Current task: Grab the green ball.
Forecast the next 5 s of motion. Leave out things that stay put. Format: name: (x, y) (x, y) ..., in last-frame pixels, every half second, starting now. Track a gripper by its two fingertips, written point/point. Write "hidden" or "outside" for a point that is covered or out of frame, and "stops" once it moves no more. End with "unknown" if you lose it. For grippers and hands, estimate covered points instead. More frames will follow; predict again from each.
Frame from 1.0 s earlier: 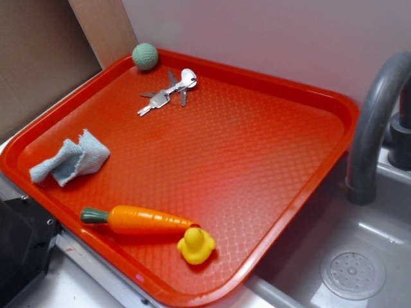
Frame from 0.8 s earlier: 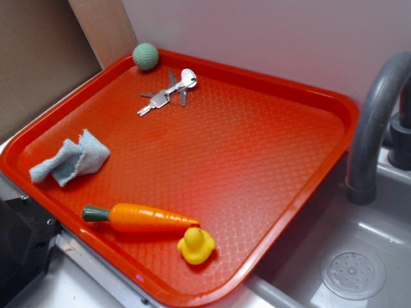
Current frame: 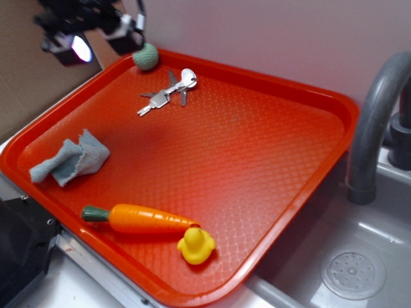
green ball: (145, 56) (145, 56) (144, 56) (141, 55) (137, 60) (109, 81) (88, 94) stops
black robot gripper: (80, 59)/(120, 49) (119, 63)/(155, 59) (131, 60)/(164, 62) (126, 53)/(156, 56) (122, 40)/(151, 42) (125, 47)/(155, 53) (126, 51)/(155, 58) (100, 59)/(128, 68) (37, 41)/(64, 47) (21, 59)/(48, 66) (31, 73)/(63, 71)

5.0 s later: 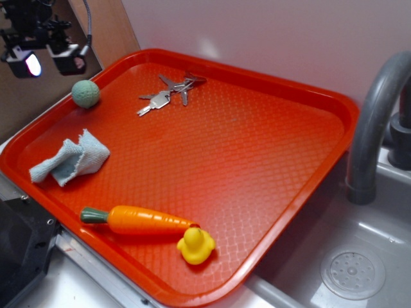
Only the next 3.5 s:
black robot gripper: (31, 73)/(63, 71) (57, 91)/(92, 85) (73, 104)/(110, 98) (78, 102)/(114, 97) (79, 98)/(114, 93) (80, 97)/(109, 92) (80, 96)/(99, 95) (80, 96)/(92, 96)

